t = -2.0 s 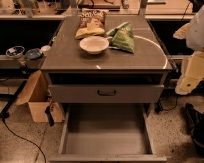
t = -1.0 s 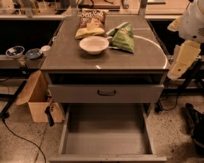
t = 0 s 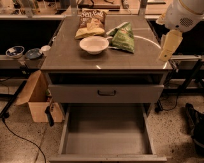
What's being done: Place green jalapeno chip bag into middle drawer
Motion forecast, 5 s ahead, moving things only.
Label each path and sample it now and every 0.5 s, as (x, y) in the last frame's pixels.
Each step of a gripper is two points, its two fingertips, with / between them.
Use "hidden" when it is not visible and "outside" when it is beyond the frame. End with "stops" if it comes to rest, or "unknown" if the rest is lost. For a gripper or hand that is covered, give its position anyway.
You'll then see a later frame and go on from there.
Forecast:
robot gripper: (162, 61)/(157, 22) (155, 57)/(150, 19) (148, 52)/(144, 16) (141, 46)/(138, 12) (134, 39)/(133, 6) (130, 41)/(130, 9) (127, 46)/(127, 15) (127, 48)/(127, 19) (126, 50)/(127, 21) (125, 51)/(127, 23) (124, 51)/(125, 27)

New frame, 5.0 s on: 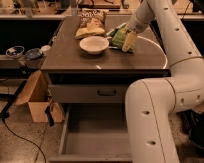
green jalapeno chip bag: (122, 38) (122, 38) (122, 37) (123, 36) (123, 35) (126, 33) (131, 28) (133, 31) (134, 39) (132, 48) (132, 51)
robot gripper: (124, 51)/(125, 27) (124, 46)/(123, 34) (124, 43)/(123, 39) (124, 42)/(123, 39) (125, 40)/(124, 38) (128, 38)/(127, 36) (134, 34)/(133, 32) (138, 37)/(136, 34) (139, 44)/(138, 41) (138, 53)/(136, 50) (138, 57)/(137, 54)

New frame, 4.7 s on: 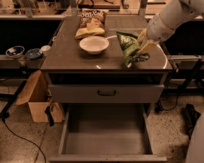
green jalapeno chip bag: (132, 48) (133, 53) (133, 58) (134, 63) (135, 67) (139, 73) (140, 79) (139, 84) (136, 89) (136, 92) (135, 96)
robot gripper: (138, 53)/(136, 50) (138, 59)/(137, 56) (138, 64)/(137, 61) (139, 69)/(137, 66) (139, 74)/(137, 71) (142, 81)/(141, 77) (143, 86)/(141, 83) (141, 91)/(140, 88) (139, 96)/(137, 93) (138, 99)/(136, 96) (137, 103)/(135, 99)

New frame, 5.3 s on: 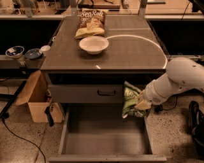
green jalapeno chip bag: (134, 101) (134, 109) (133, 113) (133, 117) (131, 119) (131, 122) (129, 126) (128, 127) (126, 129) (127, 130) (127, 131)
robot gripper: (135, 108)/(134, 105) (136, 115)/(134, 112) (135, 120)/(134, 117) (134, 124)/(133, 121) (132, 125)/(131, 123) (132, 128)/(131, 125) (130, 131)/(129, 129) (128, 132)/(128, 129) (127, 134)/(126, 131) (128, 136)/(127, 133) (128, 136)/(127, 134)

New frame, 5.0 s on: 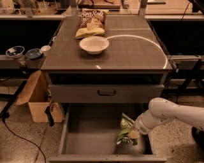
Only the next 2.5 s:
green jalapeno chip bag: (127, 131) (124, 132) (123, 132) (122, 133) (123, 135) (123, 136)
robot gripper: (128, 136)/(127, 134) (125, 137)/(124, 134) (124, 137)/(123, 134) (124, 138)/(123, 134) (123, 143)/(124, 129) (122, 148)/(126, 125)

